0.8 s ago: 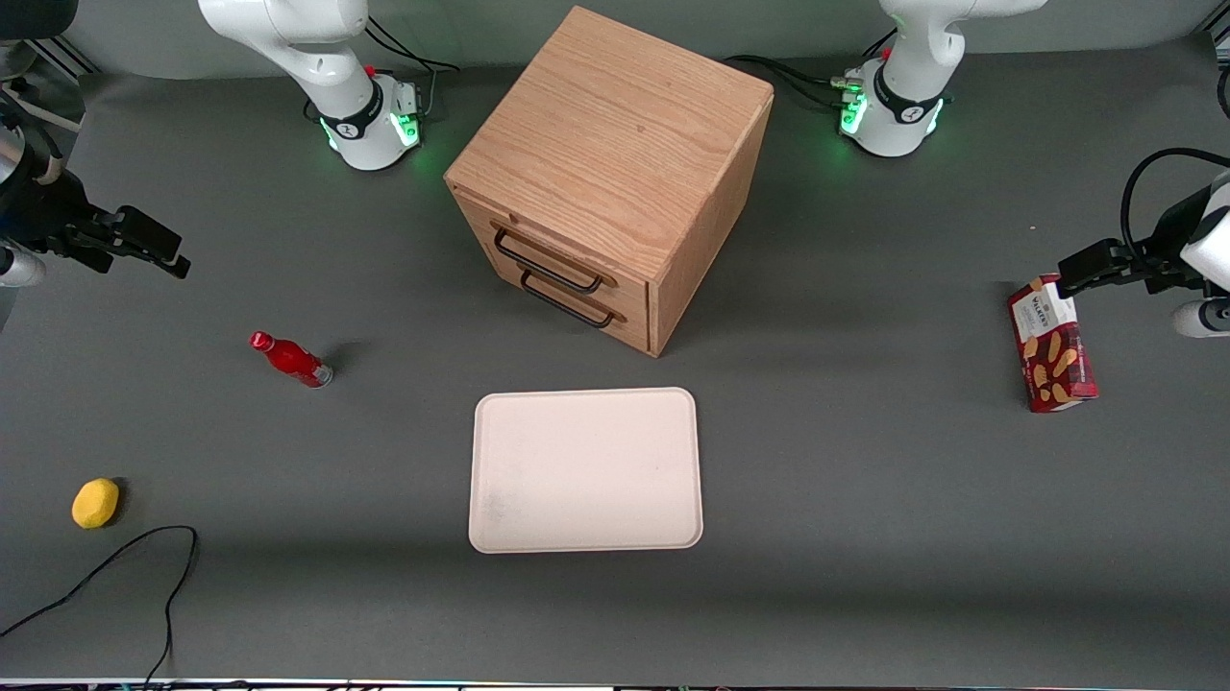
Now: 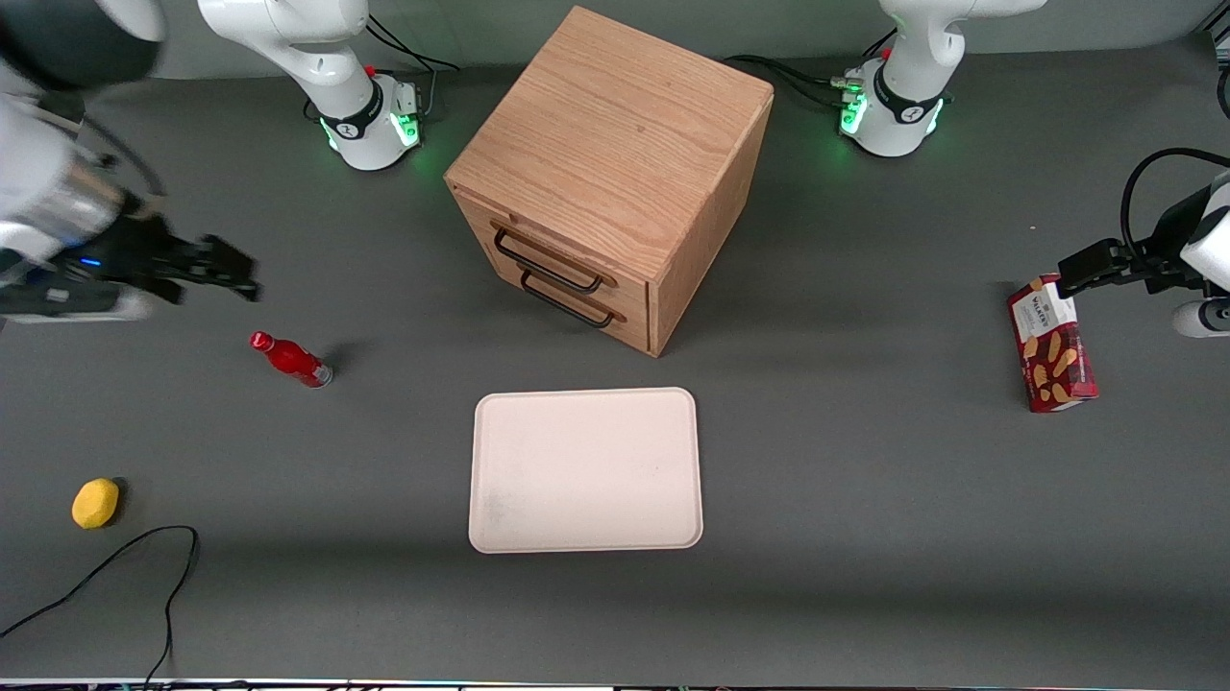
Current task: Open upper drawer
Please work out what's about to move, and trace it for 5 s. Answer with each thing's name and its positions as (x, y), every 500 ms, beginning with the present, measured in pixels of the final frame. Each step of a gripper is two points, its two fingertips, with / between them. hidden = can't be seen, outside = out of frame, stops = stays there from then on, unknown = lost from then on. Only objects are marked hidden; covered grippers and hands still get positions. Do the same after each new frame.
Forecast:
wooden upper drawer with black handle: (600, 196) (600, 196) (600, 196) (600, 196) (600, 196) (600, 196) (588, 213) (562, 250) (538, 286) (530, 298) (524, 307)
gripper: (190, 299)/(260, 296) (366, 296)/(432, 260) (461, 299)/(498, 241) (504, 302)/(533, 245) (514, 313)/(542, 258) (519, 314)/(546, 260) (509, 342)/(538, 288) (465, 384)/(496, 330) (442, 419)/(478, 365) (419, 437)/(458, 383) (410, 447)/(450, 394)

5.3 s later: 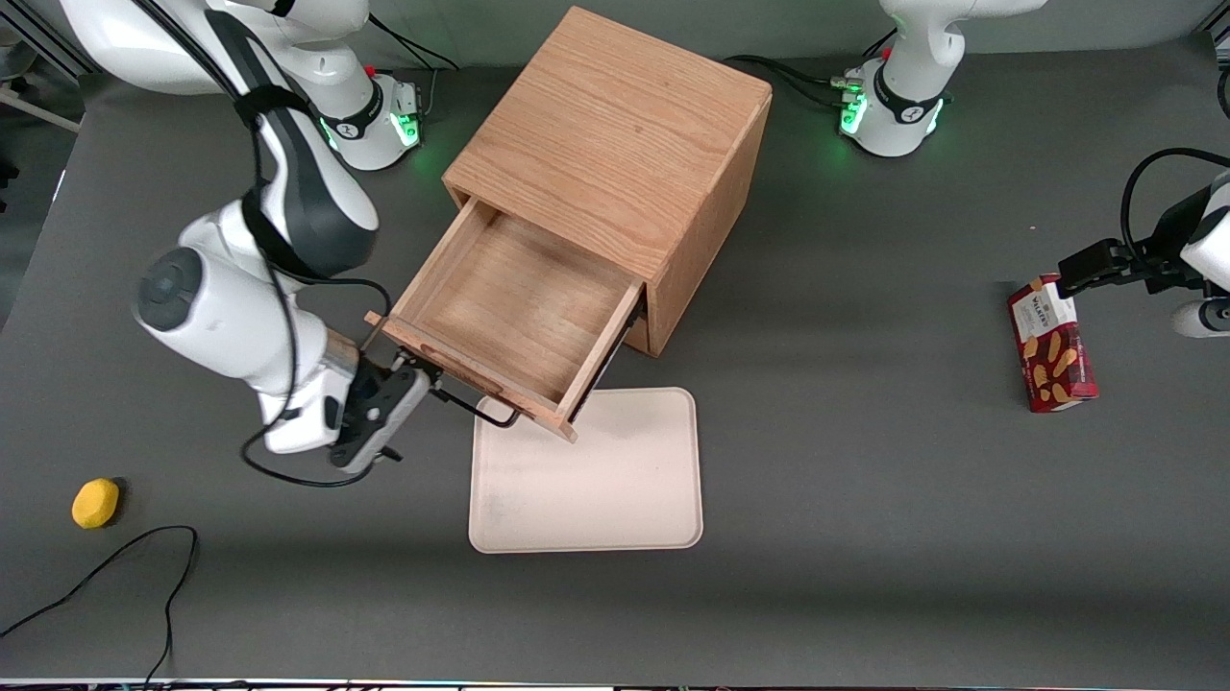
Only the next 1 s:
gripper: (399, 455)/(442, 401) (239, 448)/(303, 399) (121, 332)/(190, 325)

